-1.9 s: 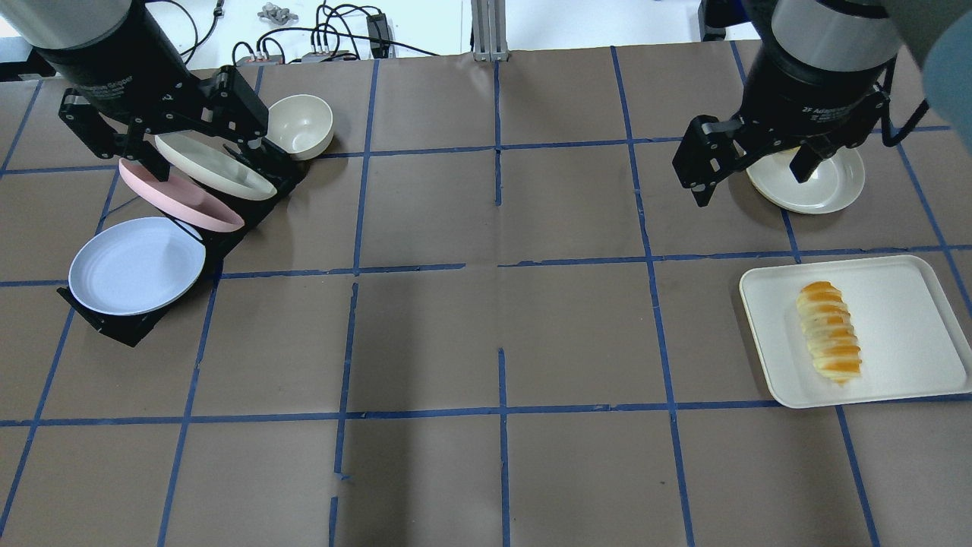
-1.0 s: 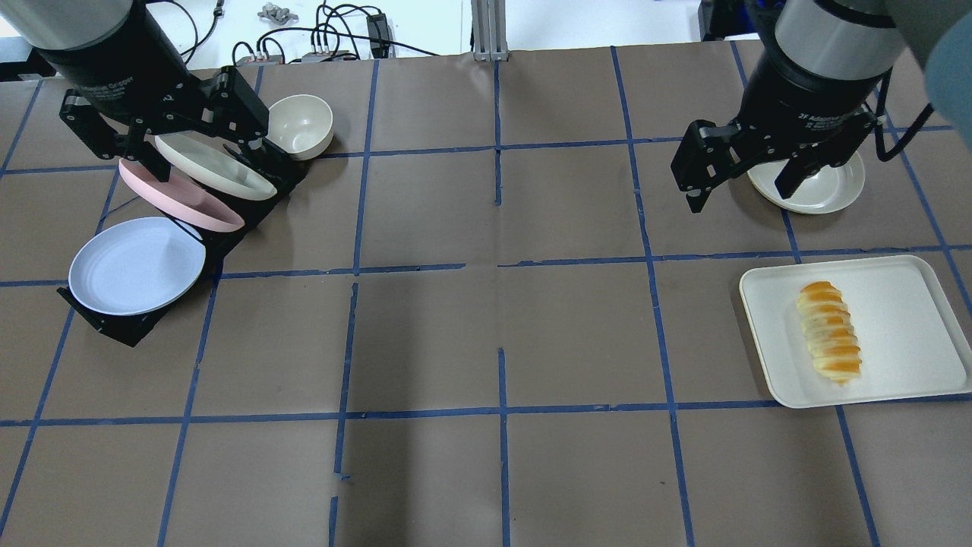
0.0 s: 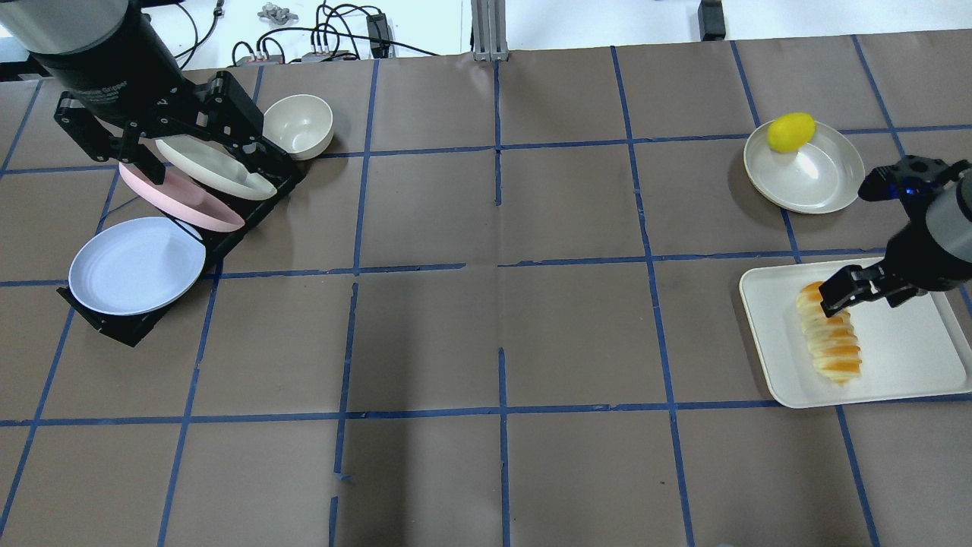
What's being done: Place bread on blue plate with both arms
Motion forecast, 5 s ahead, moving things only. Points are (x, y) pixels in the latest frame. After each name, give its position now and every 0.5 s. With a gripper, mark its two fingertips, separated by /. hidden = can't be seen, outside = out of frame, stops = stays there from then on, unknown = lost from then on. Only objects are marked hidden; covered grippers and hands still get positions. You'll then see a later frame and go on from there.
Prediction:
blue plate: (137, 266) (137, 266) (137, 266) (137, 266) (137, 266) (137, 266) (137, 266) (136, 265) (114, 255) (85, 255) (144, 255)
golden bread roll: (829, 331) (829, 331) (829, 331) (828, 330) (829, 331) (831, 331) (827, 331) (826, 331) (834, 331) (839, 314) (824, 302)
robot's left gripper: (165, 177)/(251, 166) (95, 177)/(178, 167) (9, 202)/(82, 189) outside/(24, 229) (1, 254)/(45, 248) (47, 254)/(83, 246) (79, 262)/(101, 257) (86, 256)/(88, 256) (62, 245)/(63, 245) (21, 245)/(23, 245) (48, 255)/(50, 255)
robot's right gripper: (826, 307)/(886, 299) (837, 335)/(894, 331) (826, 328)/(879, 325) (809, 329)/(858, 327) (809, 329)/(859, 328) (808, 332)/(858, 330) (807, 331)/(851, 329) (823, 333)/(833, 332) (835, 330)/(840, 329) (842, 316)/(847, 316) (813, 285)/(819, 285)

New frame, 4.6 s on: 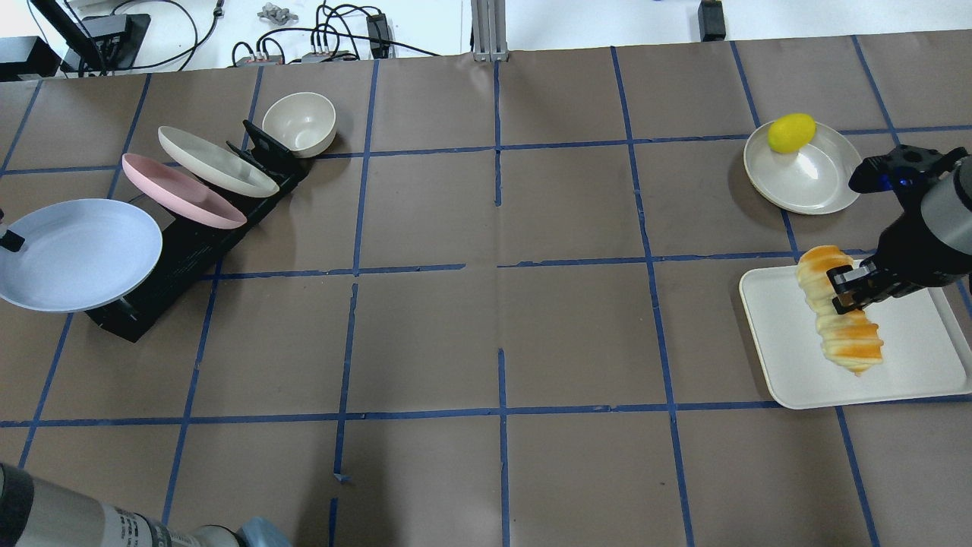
blue plate: (77, 255) (168, 255) (259, 254) (345, 254) (420, 256) (487, 259) stops
golden bread roll: (840, 308) (818, 300) (795, 291) (776, 284) (763, 281) (750, 280) (730, 282) (655, 277) (581, 258) (521, 258) (501, 272)
robot's left gripper: (15, 246)/(17, 246) (78, 253)/(81, 253) (220, 237)/(223, 237) (338, 238)/(340, 238) (418, 235)/(420, 235) (424, 225)/(436, 226) (297, 199)/(351, 195) (184, 202)/(254, 198) (196, 183)/(273, 183) (190, 180)/(268, 178) (172, 173)/(253, 171)
robot's right gripper: (837, 306)/(843, 305) (809, 283)/(815, 282) (793, 281)/(800, 281) (765, 283)/(771, 283) (754, 279)/(761, 279) (750, 277)/(756, 277) (732, 278)/(739, 277) (658, 278)/(663, 278) (580, 255)/(585, 255) (524, 254)/(529, 254) (503, 268)/(507, 268)

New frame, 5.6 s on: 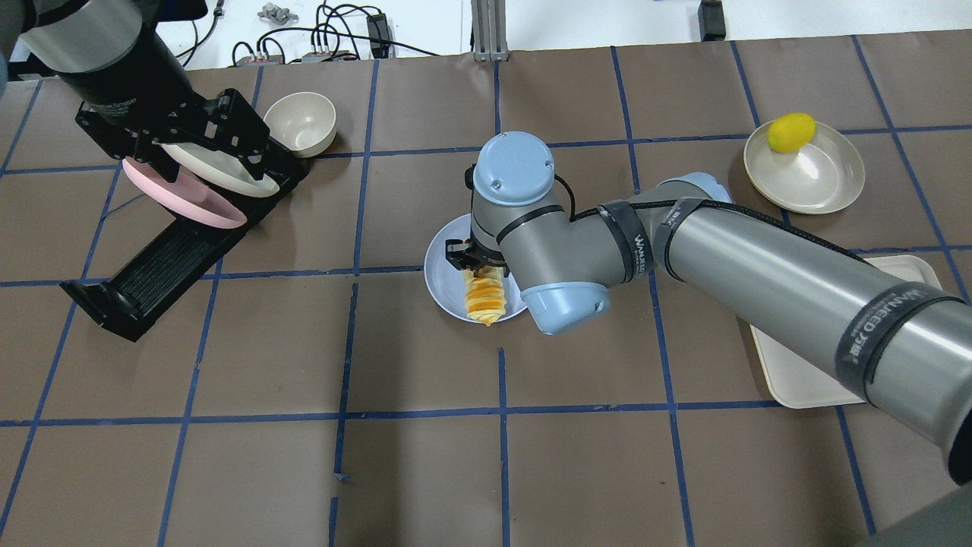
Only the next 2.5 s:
robot's right gripper: (481, 270)/(503, 271) (468, 257)/(523, 256) (471, 217)/(528, 216) (519, 191)/(580, 189) (623, 188)/(698, 180) (655, 208)/(747, 200)

